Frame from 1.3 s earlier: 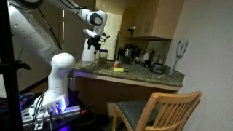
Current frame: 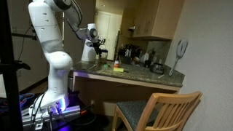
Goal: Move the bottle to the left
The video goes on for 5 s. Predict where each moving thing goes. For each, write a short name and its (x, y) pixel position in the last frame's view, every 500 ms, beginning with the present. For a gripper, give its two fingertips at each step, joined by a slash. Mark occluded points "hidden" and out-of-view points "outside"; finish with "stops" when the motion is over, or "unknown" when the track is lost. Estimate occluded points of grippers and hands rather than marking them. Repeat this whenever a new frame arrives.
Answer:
small white bottle with orange label: (116, 64) (116, 64) (116, 64) (116, 64) (116, 64) (116, 64) (116, 64) (116, 64) (116, 64) (118, 64) (117, 58)
gripper: (101, 56)/(98, 54) (112, 53)/(110, 50) (113, 57)/(112, 53) (117, 59)/(116, 54) (116, 58)/(116, 54) (119, 58)/(119, 55) (115, 63)/(116, 60) (115, 64)/(116, 61) (115, 66)/(116, 63) (117, 66)/(117, 64) (119, 60)/(119, 58)

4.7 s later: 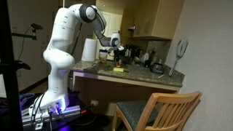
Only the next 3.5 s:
small white bottle with orange label: (119, 63) (116, 54) (101, 47) (98, 48) (92, 52) (85, 57) (86, 60) (86, 60)
gripper: (118, 64)/(118, 62) (116, 54)/(116, 53) (102, 48)/(100, 46) (98, 49)/(97, 48) (87, 54)/(84, 53) (86, 57)/(83, 56) (87, 61)/(85, 59) (89, 61)/(85, 59)

